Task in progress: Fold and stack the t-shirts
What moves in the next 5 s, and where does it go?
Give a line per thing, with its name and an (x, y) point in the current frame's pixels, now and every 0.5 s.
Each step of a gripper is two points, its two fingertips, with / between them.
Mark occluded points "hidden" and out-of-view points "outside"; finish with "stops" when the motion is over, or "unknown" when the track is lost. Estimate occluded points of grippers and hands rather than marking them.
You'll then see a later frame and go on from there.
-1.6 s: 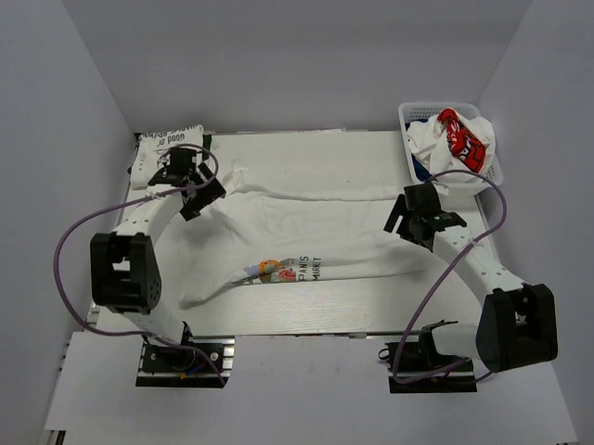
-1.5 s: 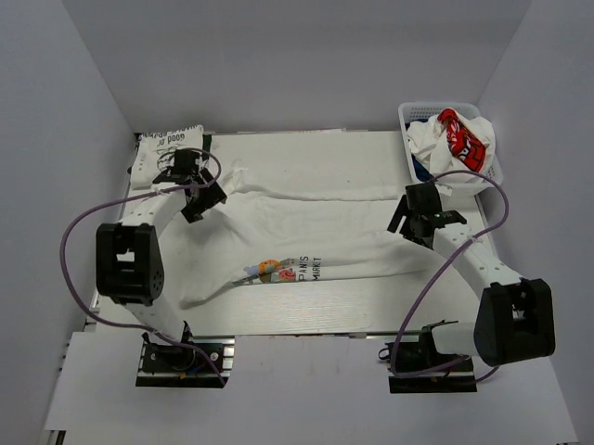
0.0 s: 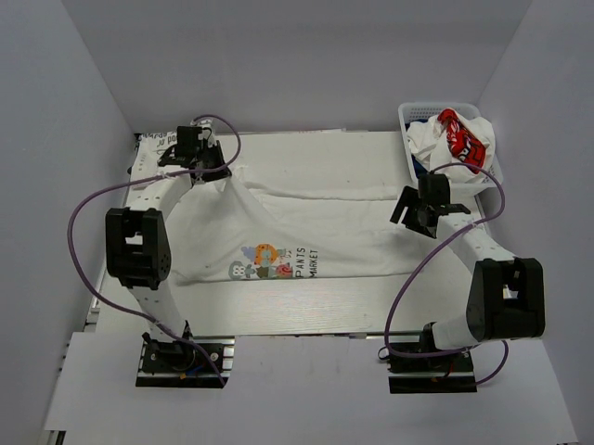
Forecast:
white t-shirt with colorful cartoon print: (291, 232) (292, 232) (293, 232) (293, 242) (293, 261) (293, 261) (293, 261) (292, 262) (292, 258) stops
robot's left gripper: (230, 173)/(230, 173) (213, 180)/(239, 178) (214, 217)/(238, 208) (217, 260)/(239, 245) (213, 284)/(234, 263) (200, 248)/(222, 228) (196, 255)/(220, 236) (197, 258)/(221, 239) (198, 259)/(222, 241) (202, 243)/(226, 225) (219, 206)/(245, 205)
robot's right gripper: (396, 220)/(420, 229) (393, 219)/(420, 229) (364, 236)/(388, 242) (365, 256)/(388, 267) (374, 271)/(399, 283) (267, 218)/(291, 212) (236, 220)/(253, 215) (232, 227)/(241, 224) (251, 206)/(251, 206) (252, 195)/(276, 191) (308, 193)/(334, 192)

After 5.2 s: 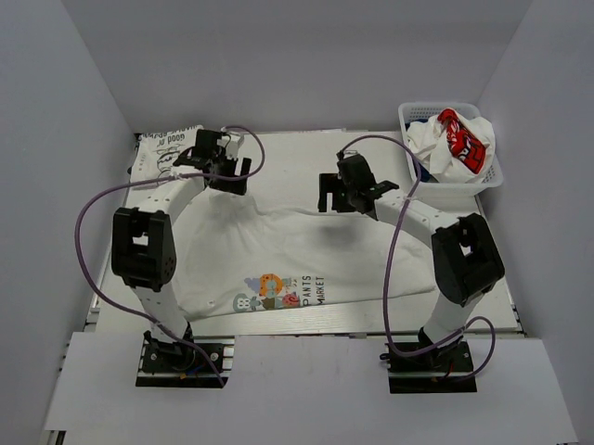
white t-shirt with colorful cartoon print: (292, 256) (292, 256) (291, 250) (288, 237) (288, 238) (288, 239) (295, 251) (303, 277) stops
robot's left gripper: (219, 184)/(245, 191) (232, 197)/(237, 200) (234, 175)/(234, 175) (219, 130)/(245, 131) (210, 162)/(238, 158) (209, 211)/(234, 198) (220, 249)/(244, 235) (221, 267)/(246, 252) (219, 279)/(242, 261) stops
robot's right gripper: (320, 205)/(345, 205) (340, 216)/(366, 218) (331, 252)/(352, 249) (326, 245)/(345, 243) (323, 245)/(346, 242) (317, 237)/(342, 235) (339, 247)/(365, 252) (344, 244)/(372, 245) (263, 228)/(282, 219) (255, 242)/(267, 235) (268, 244)/(268, 244)

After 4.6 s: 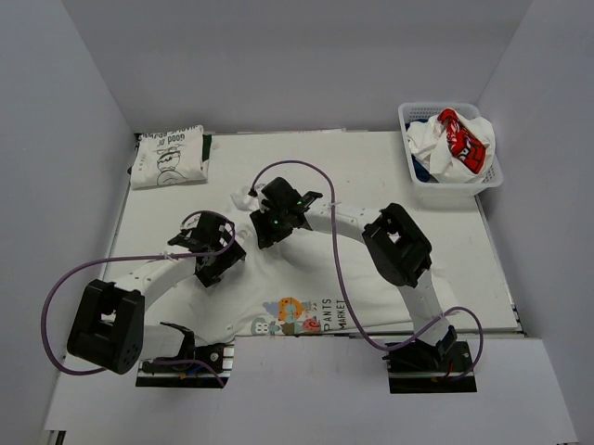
robot's left gripper: (220, 279)/(242, 260) (219, 281)/(242, 261) (219, 281)/(242, 262) (218, 280)/(241, 260) (207, 261)/(229, 240) (194, 243)/(216, 219) (196, 241)/(219, 219) (225, 240)/(248, 227) (236, 240)/(252, 230) (246, 232)/(246, 232) (245, 226)/(245, 226)
robot's right gripper: (260, 246)/(269, 240) (269, 243)/(269, 243) (278, 225)/(278, 225) (280, 238)/(298, 232) (260, 225)/(280, 218) (244, 232)/(261, 228) (246, 224)/(261, 221) (266, 231)/(281, 219) (263, 270)/(277, 257) stops

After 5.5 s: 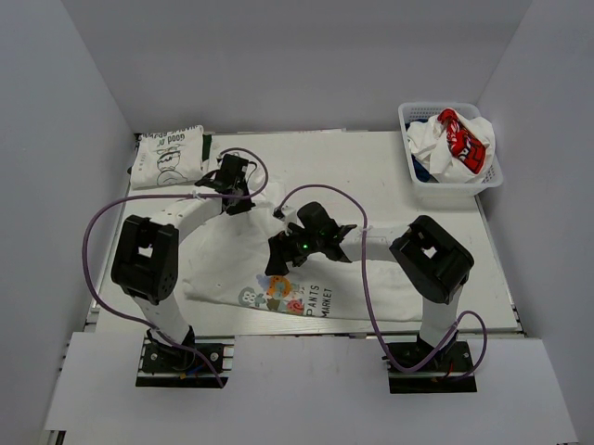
white t-shirt with colorful cartoon print: (298, 261) (298, 262) (298, 262) (298, 261) (298, 259) (300, 257) (301, 257) (302, 255) (303, 253) (302, 250) (302, 246)
robot's left gripper: (245, 208)/(246, 208) (242, 211)/(247, 210) (249, 216)/(255, 215) (257, 211)/(257, 211) (256, 194)/(256, 194) (236, 171)/(263, 172) (240, 152)/(267, 150) (251, 180)/(263, 179) (251, 163)/(251, 163) (239, 168)/(239, 168) (235, 169)/(235, 169)
robot's right gripper: (266, 273)/(280, 261) (266, 273)/(280, 261) (266, 273)/(280, 261) (266, 272)/(280, 261) (266, 271)/(281, 260) (266, 270)/(282, 258) (294, 213)/(319, 211) (370, 222)/(398, 230) (393, 224)/(421, 236) (396, 220)/(422, 233) (394, 214)/(409, 222)

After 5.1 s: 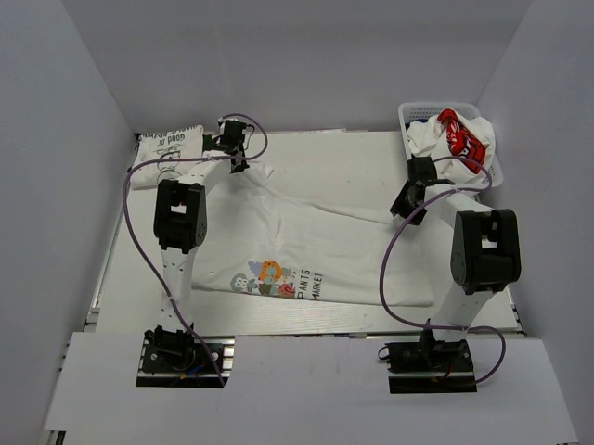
white t-shirt with colorful cartoon print: (302, 246) (301, 244) (300, 242) (302, 249) (304, 257) stops
robot's left gripper: (235, 168)/(235, 168) (228, 167)/(228, 167) (216, 165)/(216, 165) (208, 196)/(208, 196) (199, 250)/(199, 250) (187, 282)/(209, 258) (205, 239)/(228, 219) (215, 235)/(238, 219) (212, 230)/(234, 213) stops
robot's right gripper: (395, 215)/(406, 221) (398, 198)/(398, 198) (409, 197)/(409, 197) (415, 204)/(415, 204) (418, 223)/(418, 223) (411, 243)/(438, 256) (371, 224)/(397, 227) (285, 252)/(303, 236) (227, 250)/(242, 229) (219, 252)/(233, 233) (242, 287)/(252, 266)

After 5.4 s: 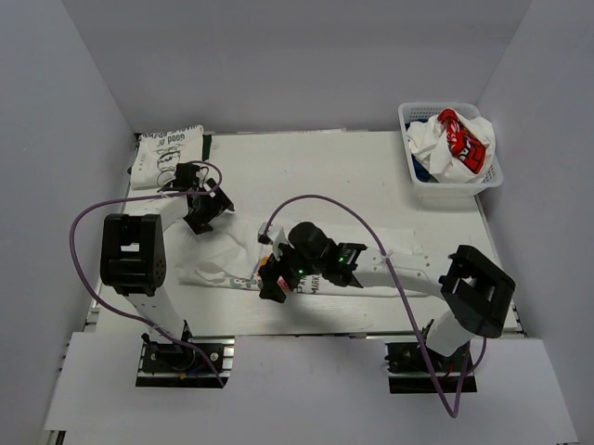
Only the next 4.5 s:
robot's left gripper: (211, 227)/(232, 210) (208, 229)/(230, 213) (220, 249)/(241, 234) (220, 268)/(240, 252) (219, 266)/(239, 249) stops
robot's right gripper: (260, 294)/(272, 272) (228, 262)/(248, 245) (312, 240)/(339, 240) (385, 242)/(411, 255) (394, 254)/(406, 261) (407, 241)/(409, 242) (405, 257)/(418, 264) (406, 251)/(414, 256) (408, 259)/(410, 261) (414, 240)/(414, 240)

